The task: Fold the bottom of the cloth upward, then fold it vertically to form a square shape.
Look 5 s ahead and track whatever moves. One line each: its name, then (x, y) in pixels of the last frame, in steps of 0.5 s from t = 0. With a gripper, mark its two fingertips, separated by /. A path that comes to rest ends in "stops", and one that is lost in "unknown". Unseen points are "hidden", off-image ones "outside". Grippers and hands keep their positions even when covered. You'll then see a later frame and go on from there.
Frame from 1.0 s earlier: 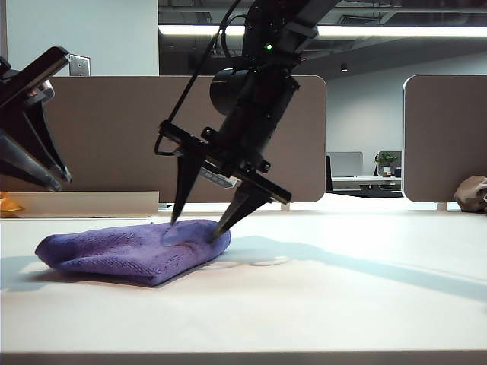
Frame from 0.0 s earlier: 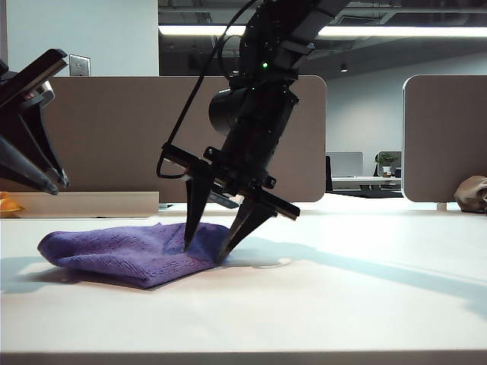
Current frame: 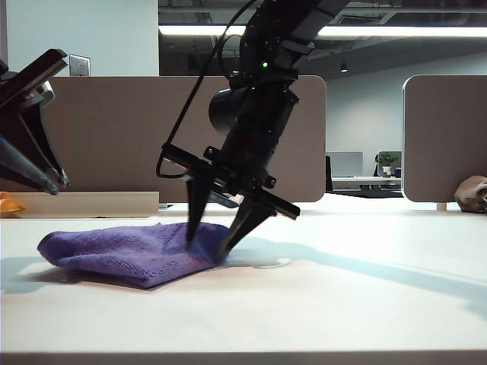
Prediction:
purple cloth: (137, 254) (142, 254) (144, 254) (139, 251) (144, 261) (186, 276) (218, 287) (229, 293) stops
robot's left gripper: (63, 192)/(73, 184) (61, 194)/(72, 186) (54, 202)/(65, 193) (53, 202)/(63, 194) (56, 199)/(66, 191) (56, 197)/(66, 188) (49, 166)/(60, 157) (59, 157)/(68, 147) (69, 160)/(79, 151) (60, 98)/(63, 95) outside
robot's right gripper: (184, 255)/(216, 268) (239, 276)/(242, 276) (193, 262)/(236, 276) (177, 264)/(198, 273) (208, 282)/(211, 283) (230, 261)/(234, 262) (310, 302)/(327, 304) (301, 221)/(340, 225) (265, 224)/(302, 230) (283, 196)/(294, 197) (262, 61)/(264, 61)

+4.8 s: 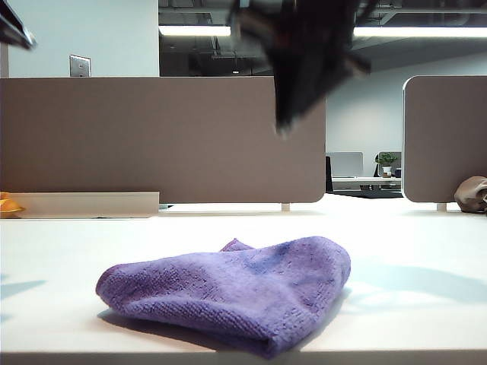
robot's left gripper: (28, 37)/(30, 34) outside outside outside outside outside outside outside outside outside outside
robot's right gripper: (278, 130)/(280, 131) outside outside (321, 28)/(323, 30) (405, 17)/(407, 19) outside (466, 120)/(468, 121) (468, 160)/(470, 161) (468, 160)/(471, 161) outside outside

